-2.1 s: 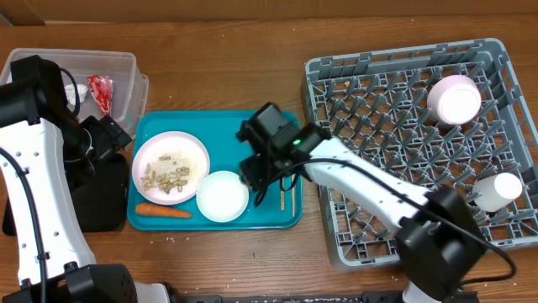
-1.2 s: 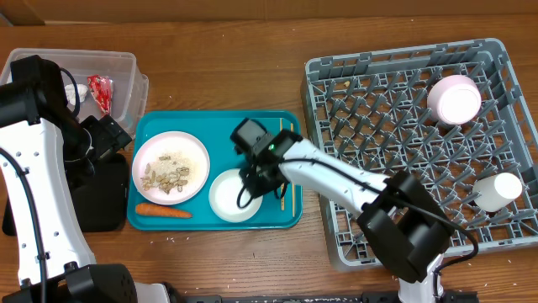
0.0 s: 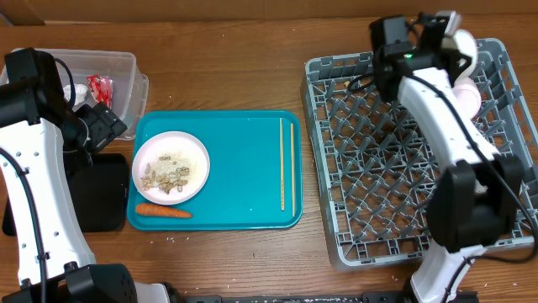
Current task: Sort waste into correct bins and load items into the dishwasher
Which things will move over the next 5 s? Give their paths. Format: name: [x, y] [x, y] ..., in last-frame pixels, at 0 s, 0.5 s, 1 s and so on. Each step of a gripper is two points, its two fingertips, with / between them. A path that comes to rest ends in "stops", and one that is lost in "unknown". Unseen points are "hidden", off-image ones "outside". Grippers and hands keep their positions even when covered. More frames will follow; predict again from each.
small white bowl: [460, 54] [430, 74] [408, 90] hidden hidden [394, 100] stops
robot's right gripper: [466, 67]/[466, 67] [440, 82]/[440, 82] [392, 110]/[401, 106] [363, 94]/[393, 90] [279, 104]/[308, 102] [262, 147]/[289, 145] [269, 164]/[292, 163] [271, 168]/[292, 167] [267, 154]/[290, 150] [265, 165]/[287, 162] [262, 168]/[284, 164]

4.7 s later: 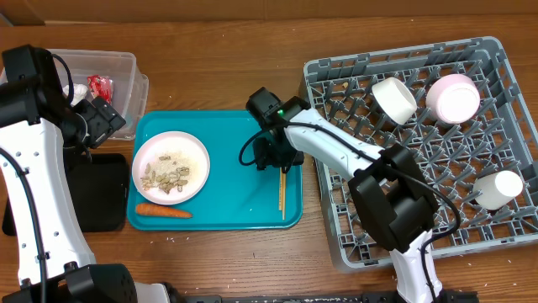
wooden chopstick: [281, 164] [279, 164] [279, 164] [278, 164] [278, 164] [277, 164] [274, 164] [273, 165] [280, 160] [300, 129] [336, 136]
robot's right gripper: [262, 167]/[284, 163] [265, 171]/[287, 167] [266, 163]/[288, 159] [259, 152]/[281, 147] [260, 160]/[282, 155] [261, 166]/[283, 161] [269, 164]/[275, 162] [273, 168]/[279, 167] [276, 168]/[277, 167] [283, 121]/[284, 121] [344, 132]/[344, 132]

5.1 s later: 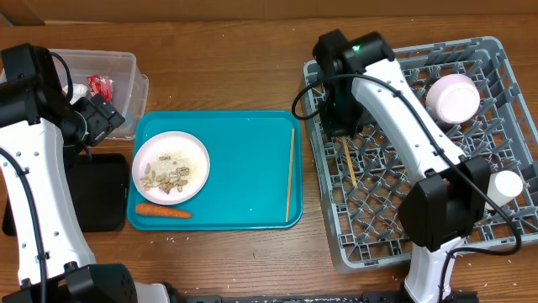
wooden chopstick: [344, 140] [339, 157] [329, 160] stops
wooden chopstick: [290, 175] [290, 175] [290, 175] [290, 175] [290, 175] [291, 175] [293, 173] [315, 150] [335, 144] [338, 154] [337, 157]
robot's right gripper: [344, 137]/[344, 137] [339, 161]/[339, 160] [331, 154]/[345, 151] [294, 111]/[315, 107] [276, 167]/[295, 162] [286, 182]/[296, 180] [293, 179]/[294, 179] [300, 153]/[300, 153] [351, 144]/[351, 144] [333, 156]/[337, 155] [323, 152]/[339, 147]

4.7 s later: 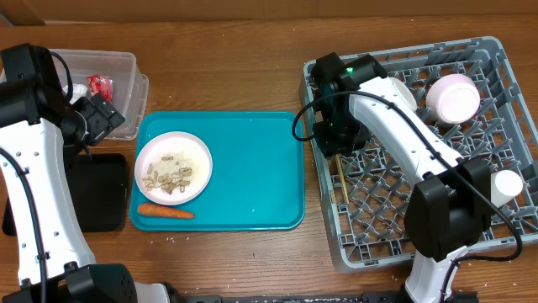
robot's left gripper: [78, 159]/[116, 125] [78, 159]/[116, 125] [84, 158]/[123, 125] [148, 149]/[194, 133] [169, 165]/[217, 150] [202, 154]/[242, 140] [207, 164]/[244, 153] [207, 160]/[241, 147] [211, 168]/[244, 156] [216, 168]/[233, 164] [221, 166]/[222, 166]
robot's right gripper: [327, 158]/[341, 154] [315, 134]/[333, 131] [377, 46]/[411, 61] [411, 89]/[451, 104] [406, 163]/[455, 178] [401, 173]/[448, 188] stops

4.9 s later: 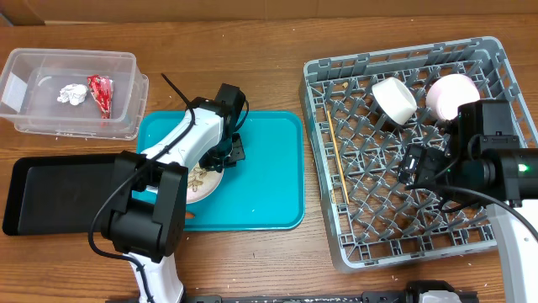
pale pink plate: [183, 168] [180, 170] [176, 171] [171, 170] [154, 169] [129, 170] [111, 171] [98, 176] [93, 175] [87, 170] [86, 163]
rice and peanut scraps: [182, 174] [179, 176] [175, 177] [169, 176] [152, 176] [127, 177] [108, 179] [94, 185] [94, 194] stops
robot's left gripper: [220, 167]/[224, 166] [220, 166]/[220, 166] [214, 167]/[215, 167] [212, 162]/[212, 162] [203, 160]/[203, 160] [173, 160]/[173, 160] [147, 158]/[147, 158] [134, 156]/[134, 156] [111, 149]/[111, 149] [88, 147]/[88, 146] [79, 136]/[79, 136]

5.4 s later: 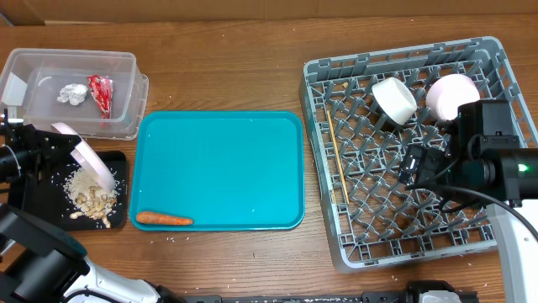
pale pink plate: [84, 157] [86, 159] [94, 155] [142, 139] [209, 140] [230, 165] [230, 165] [230, 165] [230, 165] [233, 165] [242, 164]
robot's left gripper: [80, 138]/[80, 138] [80, 139]/[80, 139] [85, 140]/[85, 139] [148, 121]/[148, 121] [261, 135]/[261, 135] [247, 158]/[271, 155] [155, 131]/[184, 114] [102, 144]/[130, 120] stops
robot's right gripper: [400, 173]/[447, 187] [400, 173]/[447, 187] [400, 173]/[447, 187] [400, 172]/[447, 187] [400, 173]/[447, 187] [399, 164]/[446, 178] [329, 143]/[365, 141] [259, 170]/[290, 160] [258, 163]/[285, 160] [264, 158]/[282, 155] [280, 166]/[280, 166]

